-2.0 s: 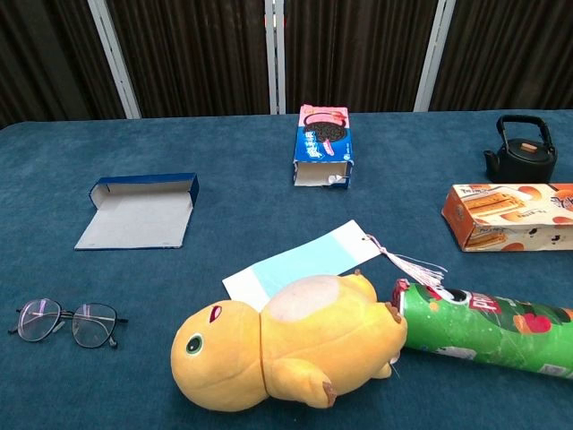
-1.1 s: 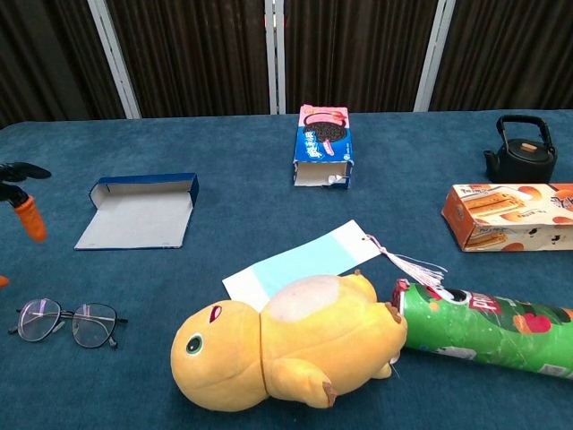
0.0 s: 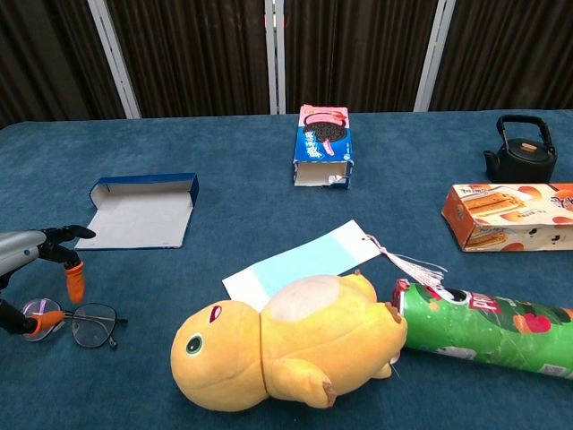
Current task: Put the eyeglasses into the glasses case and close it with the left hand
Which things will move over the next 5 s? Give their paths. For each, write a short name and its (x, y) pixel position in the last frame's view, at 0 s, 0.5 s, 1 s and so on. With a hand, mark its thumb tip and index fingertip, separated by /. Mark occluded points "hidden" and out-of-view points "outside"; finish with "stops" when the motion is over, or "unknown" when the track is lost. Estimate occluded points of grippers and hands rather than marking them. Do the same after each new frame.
thin-framed eyeglasses: (68, 323) (69, 322) (68, 314) (100, 230) (141, 193) (141, 194) (156, 203) (159, 205) (159, 205) (154, 204) (136, 197)
left robot hand: (63, 315)/(77, 301) (65, 318)/(71, 311) (64, 309)/(65, 305) (94, 228)/(95, 224) (135, 191)/(135, 187) (138, 191)/(138, 187) (138, 198)/(149, 135) (159, 208)/(179, 130) (189, 214)/(208, 138) (192, 214)/(207, 142) (176, 202)/(187, 132)

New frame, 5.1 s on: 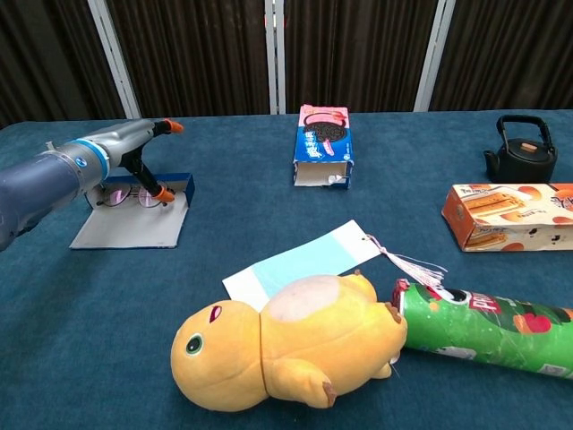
left robot hand: (173, 199)/(183, 129) (153, 196)/(170, 123) (145, 208)/(166, 135) (149, 212)/(167, 142) (149, 205)/(164, 136) (131, 203)/(151, 138) (101, 219)/(127, 165) (93, 244)/(118, 200) (108, 252)/(132, 208) (114, 252)/(137, 210) (115, 252)/(137, 212)

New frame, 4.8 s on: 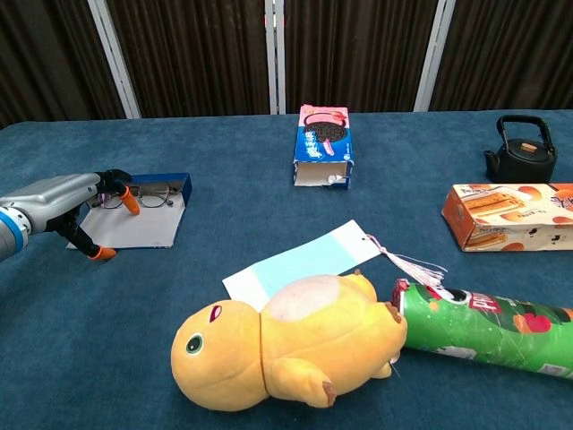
thin-framed eyeglasses: (133, 195) (134, 194) (136, 191) (138, 188) (133, 193) (116, 213) (91, 245) hidden hidden hidden hidden
dark blue glasses case: (131, 211) (131, 209) (136, 200) (140, 192) (133, 201) (110, 214) (87, 245) (93, 242) stops
left robot hand: (115, 254)/(137, 213) (115, 250)/(138, 210) (115, 234)/(137, 205) (118, 216)/(134, 203) (113, 214)/(119, 210) (81, 211)/(91, 205) (61, 235)/(72, 228) (78, 228)/(87, 223) (77, 232)/(111, 164) (80, 255)/(126, 186) (86, 265)/(117, 223)

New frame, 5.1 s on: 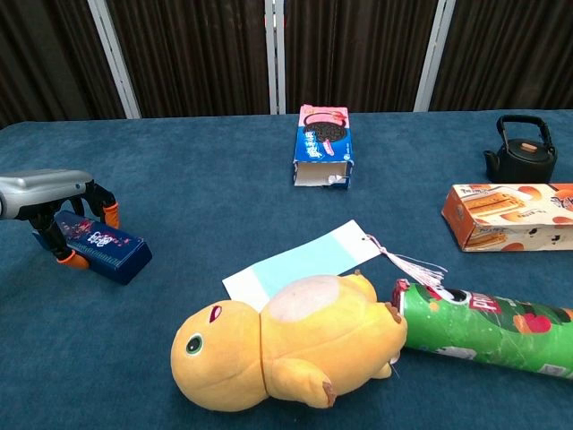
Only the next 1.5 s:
left robot hand: (87, 266)/(114, 230) (83, 263)/(108, 228) (73, 245)/(119, 162) outside

